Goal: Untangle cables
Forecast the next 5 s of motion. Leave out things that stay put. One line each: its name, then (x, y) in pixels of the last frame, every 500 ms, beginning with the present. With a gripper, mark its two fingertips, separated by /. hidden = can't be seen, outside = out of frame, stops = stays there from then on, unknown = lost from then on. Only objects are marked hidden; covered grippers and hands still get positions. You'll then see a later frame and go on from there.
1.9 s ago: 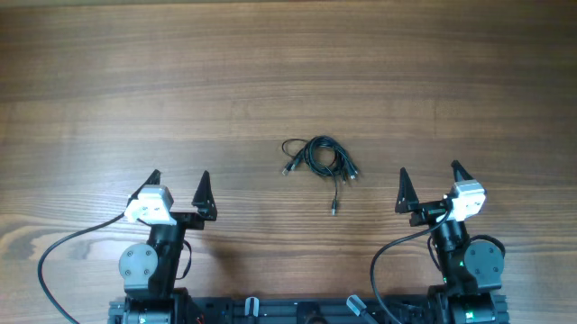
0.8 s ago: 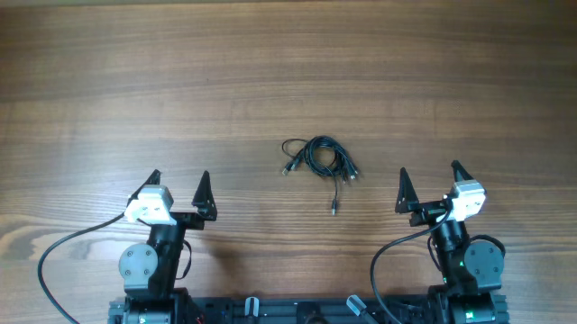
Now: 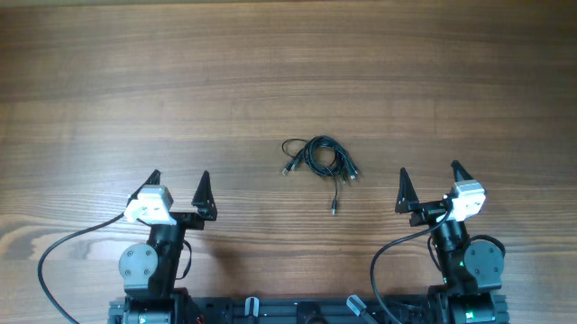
tangled black cables: (324, 160) (324, 160) (324, 160) (324, 160) (324, 160) (324, 160) (324, 160) (324, 161) (324, 166) (322, 171) (317, 175)
robot's left gripper: (159, 171)/(205, 172) (163, 181)/(207, 177) (173, 162)/(215, 156) (192, 174)/(234, 172) (220, 129)/(260, 140) (276, 126)/(314, 145) (286, 131)/(321, 149) (293, 141)/(322, 157) (310, 154)/(321, 160) (311, 154)/(311, 155) (302, 162)/(302, 163)

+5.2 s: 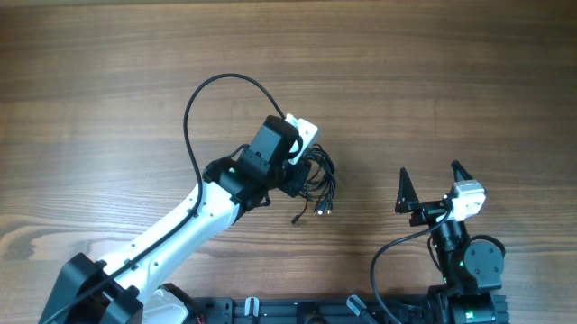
tangled black cables: (315, 176) (317, 172) (323, 164) (325, 158) (323, 156) (334, 153) (346, 153) (343, 155) (336, 152) (331, 150) (326, 149)
robot's left gripper: (302, 162)/(302, 162) (304, 159)/(304, 159) (307, 153)/(307, 153) (301, 143)/(301, 143) (306, 146)/(306, 146) (323, 142)/(323, 142) (336, 144)/(336, 144) (323, 147)/(323, 147) (322, 133)/(323, 134) (299, 122)/(299, 122) (307, 136)/(307, 136)
robot's right gripper: (404, 169)/(452, 162) (404, 169)/(452, 162) (404, 169)/(452, 162) (399, 170)/(444, 162) (383, 168)/(422, 160) (367, 151)/(404, 138) (358, 157)/(377, 152) (349, 161)/(350, 161) (337, 164)/(337, 163) (352, 153)/(385, 155) (348, 160)/(371, 152)

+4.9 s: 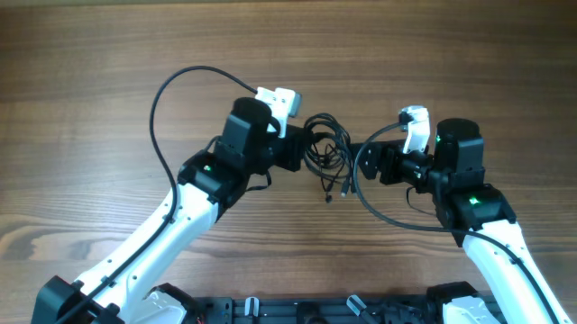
tangled black cables: (327, 150) (324, 145) (340, 151) (347, 149) (325, 153) (333, 151) (331, 149) (320, 144) (293, 134) (288, 135) (315, 152)
robot's left gripper: (310, 133)/(310, 133) (306, 131)/(306, 131) (331, 138)/(331, 138) (302, 132)/(302, 132) (294, 129)/(320, 135) (287, 124)/(315, 132) (304, 129)/(325, 141) (321, 141)/(329, 146) (306, 133)/(306, 134) (292, 122)/(292, 122) (322, 131)/(322, 131)
robot's right gripper: (351, 149)/(375, 146) (350, 160)/(370, 150) (361, 162)/(362, 162) (380, 156)/(381, 156) (341, 159)/(342, 158) (356, 148)/(357, 148) (351, 149)/(351, 149) (345, 149)/(345, 149) (347, 148)/(347, 148) (371, 136)/(380, 138) (348, 152)/(357, 147)

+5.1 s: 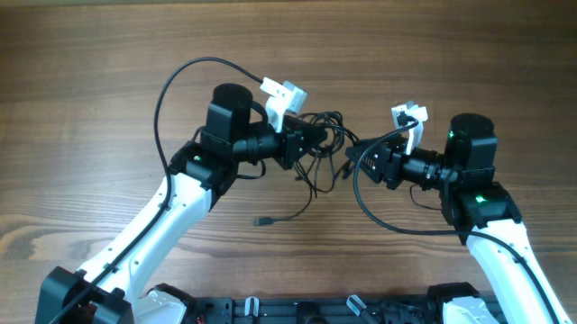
tangled black cables: (318, 154) (321, 164) (314, 167) (300, 162) (286, 158) (287, 159) (294, 159) (306, 155) (314, 162) (313, 172) (312, 177)
robot's left gripper: (326, 134)/(326, 134) (334, 148)/(335, 149) (328, 154)/(328, 154) (299, 129)/(314, 133) (233, 126)/(254, 121) (260, 143)/(279, 139) (284, 141)/(284, 141) (311, 103)/(311, 103) (323, 109)/(323, 109) (326, 116)/(326, 116) (333, 116)/(333, 116)
robot's right gripper: (348, 150)/(357, 143) (350, 132)/(361, 125) (353, 132)/(365, 130) (359, 143)/(373, 149) (355, 145)/(369, 150) (355, 147)/(369, 151) (355, 147)/(369, 151) (360, 145)/(376, 149) (361, 133)/(374, 141) (346, 124)/(352, 136) (331, 137)/(335, 143)

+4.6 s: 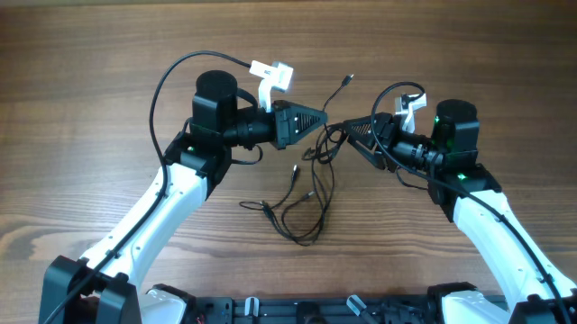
tangled black cables: (312, 175) (312, 178) (313, 175) (347, 49) (361, 112) (348, 131) (335, 127) (332, 125) (333, 123) (339, 122) (341, 117)
robot's left gripper: (325, 116)/(326, 116) (336, 120)/(337, 121) (282, 124)/(300, 125) (268, 122)/(288, 121) (270, 122)/(289, 121) (301, 125)/(318, 130) (309, 131)/(325, 142) (321, 126)/(321, 126) (305, 112)/(305, 113) (308, 123)/(308, 123) (291, 131)/(292, 131)
robot's right gripper: (344, 125)/(350, 138) (333, 139)/(333, 140) (342, 147)/(342, 147) (369, 20)/(370, 20) (352, 164)/(353, 164) (337, 150)/(338, 149) (322, 140)/(323, 140) (321, 145)/(322, 144) (334, 156)/(335, 156) (365, 156)/(365, 156) (372, 135)/(372, 135)

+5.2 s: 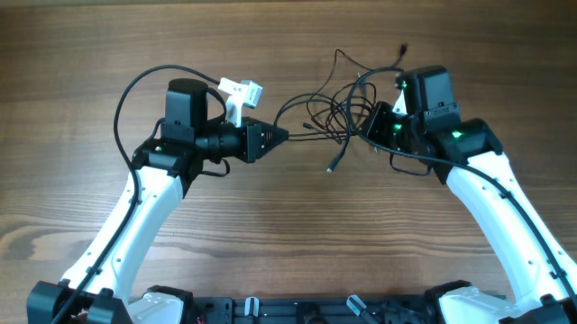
tangled black cables: (341, 112) (340, 106) (327, 122) (325, 130) (323, 134) (322, 136) (321, 137) (331, 141) (347, 151) (362, 163) (362, 164)
robot's left gripper: (284, 134)/(284, 134) (262, 112)/(280, 118) (269, 111)/(290, 121) (293, 110)/(314, 126) (256, 89)/(259, 89) (241, 110)/(260, 110) (268, 141)/(289, 141) (301, 141)/(318, 144) (321, 156)/(337, 161) (323, 158)/(341, 165) (325, 159)/(347, 170)
robot's right gripper: (369, 124)/(369, 124) (352, 117)/(353, 117) (329, 134)/(329, 134) (325, 144)/(325, 143) (346, 149)/(346, 149) (341, 143)/(341, 142) (341, 142)/(341, 142) (341, 142)/(341, 142) (368, 152)/(369, 152) (400, 155)/(423, 162) (388, 156)/(408, 162)

